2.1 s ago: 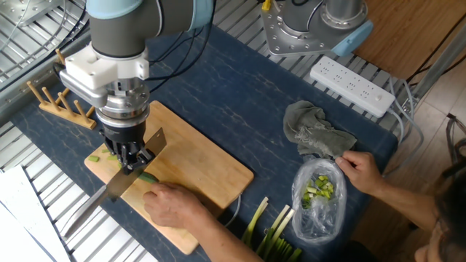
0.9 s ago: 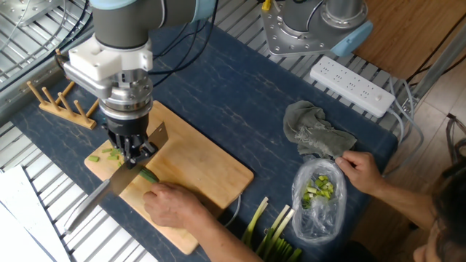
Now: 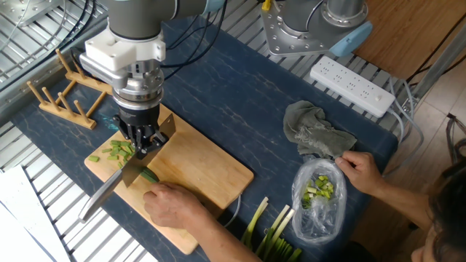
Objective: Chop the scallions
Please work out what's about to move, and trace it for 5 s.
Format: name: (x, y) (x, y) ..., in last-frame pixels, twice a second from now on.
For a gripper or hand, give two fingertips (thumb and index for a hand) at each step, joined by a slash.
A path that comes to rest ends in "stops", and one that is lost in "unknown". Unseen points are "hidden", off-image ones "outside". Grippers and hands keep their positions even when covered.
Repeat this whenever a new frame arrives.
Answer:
steel cleaver: (134, 166) (135, 167) (134, 167) (133, 168) (130, 171) (122, 177) (122, 177) (121, 175) (121, 169) (122, 167) (124, 166)
gripper: (142, 155)/(142, 155) (141, 158)/(141, 157) (139, 158)/(138, 158) (134, 165)/(134, 164) (124, 166)/(123, 165) (118, 161)/(117, 160) (122, 157)/(122, 156) (120, 156)/(120, 156) (125, 157)/(125, 156) (130, 157)/(129, 157) (132, 156)/(132, 155)

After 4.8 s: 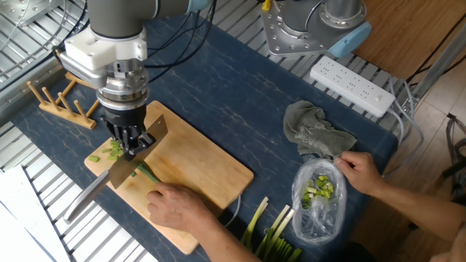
steel cleaver: (124, 166) (125, 166) (125, 167) (120, 173) (116, 179) (111, 185) (109, 187) (108, 189) (106, 190) (102, 190) (94, 181)
small cut scallion piece: (133, 174) (133, 174) (133, 174) (128, 181) (127, 184) (122, 190) (120, 192) (118, 193) (117, 197) stops
gripper: (131, 157)/(130, 156) (133, 156)/(132, 155) (132, 159)/(131, 159) (128, 162)/(128, 161) (122, 170)/(121, 170) (119, 173)/(119, 172) (115, 181)/(114, 180) (110, 180)/(110, 180) (97, 177)/(97, 177) (98, 178)/(97, 177) (98, 166)/(98, 166)

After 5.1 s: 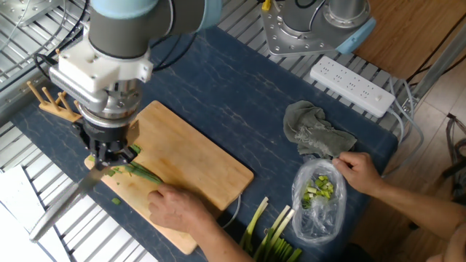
steel cleaver: (92, 179) (110, 176) (128, 174) (129, 173) (123, 169) (120, 167) (123, 168) (126, 169) (128, 165) stops
human hand on the right: (333, 159)/(339, 156) (335, 172)/(337, 163) (337, 185)/(336, 171) (325, 156)/(330, 148) (335, 156)/(342, 152) (344, 161)/(351, 158) stops
gripper: (102, 165)/(101, 165) (118, 163)/(117, 162) (134, 163)/(133, 163) (139, 162)/(138, 162) (128, 158)/(128, 157) (126, 157)/(126, 157) (132, 159)/(132, 159) stops

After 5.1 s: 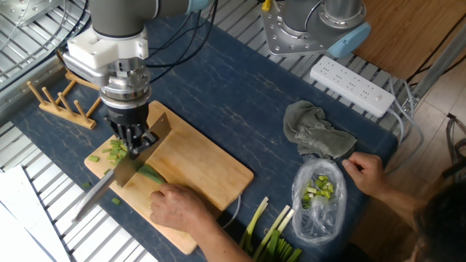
steel cleaver: (129, 165) (121, 178) (119, 180) (119, 177) (120, 175) (120, 175) (119, 176) (119, 176) (120, 172) (121, 170) (118, 173)
gripper: (134, 157)/(133, 157) (128, 167)/(127, 166) (126, 171)/(125, 170) (127, 166)/(126, 166) (128, 164)/(128, 164) (127, 166)/(127, 166) (125, 168)/(125, 167) (126, 165)/(126, 165) (128, 158)/(128, 158) (127, 161)/(127, 161) (122, 164)/(122, 164)

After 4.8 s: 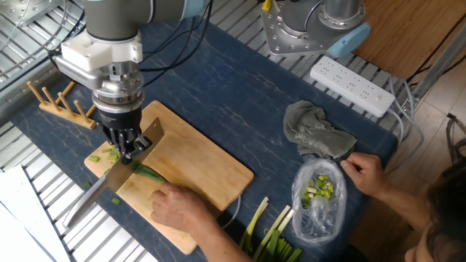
steel cleaver: (121, 170) (114, 178) (112, 181) (113, 182) (118, 177) (122, 171) (125, 168) (128, 164) (133, 157) (135, 154) (137, 153)
bundle of green scallion stalks: (157, 178) (158, 178) (158, 178) (159, 178) (160, 176) (161, 176) (162, 175) (165, 173) (167, 172) (164, 172) (162, 172)
human hand on the left: (170, 185)/(160, 187) (168, 185)/(158, 188) (167, 185)/(157, 188) (169, 184)/(158, 187) (171, 183)/(161, 185) (171, 183)/(160, 185) (173, 183)/(162, 184) (177, 183)/(167, 184) (181, 182)/(171, 183) (175, 182)/(164, 185) (170, 182)/(159, 186)
gripper: (125, 164)/(125, 164) (118, 168)/(118, 167) (119, 170)/(118, 170) (121, 170)/(120, 170) (124, 164)/(124, 164) (129, 161)/(129, 161) (133, 156)/(133, 156) (138, 153)/(137, 153) (140, 147)/(140, 147) (142, 141)/(142, 141) (144, 139)/(144, 139)

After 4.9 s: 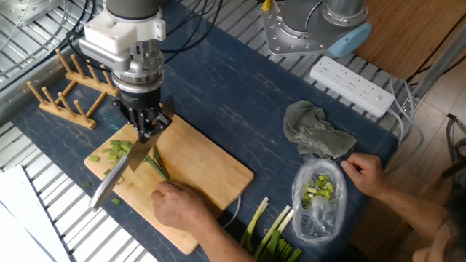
steel cleaver: (137, 151) (137, 158) (137, 165) (136, 170) (135, 170) (134, 171) (136, 168) (135, 166) (131, 166) (132, 171) (134, 178)
gripper: (145, 139)/(144, 139) (148, 148)/(147, 148) (145, 157)/(144, 156) (142, 161)/(142, 161) (141, 161)/(141, 161) (143, 160)/(142, 160) (144, 155)/(144, 155) (141, 154)/(141, 154) (136, 156)/(135, 156) (139, 160)/(139, 160) (141, 169)/(140, 168)

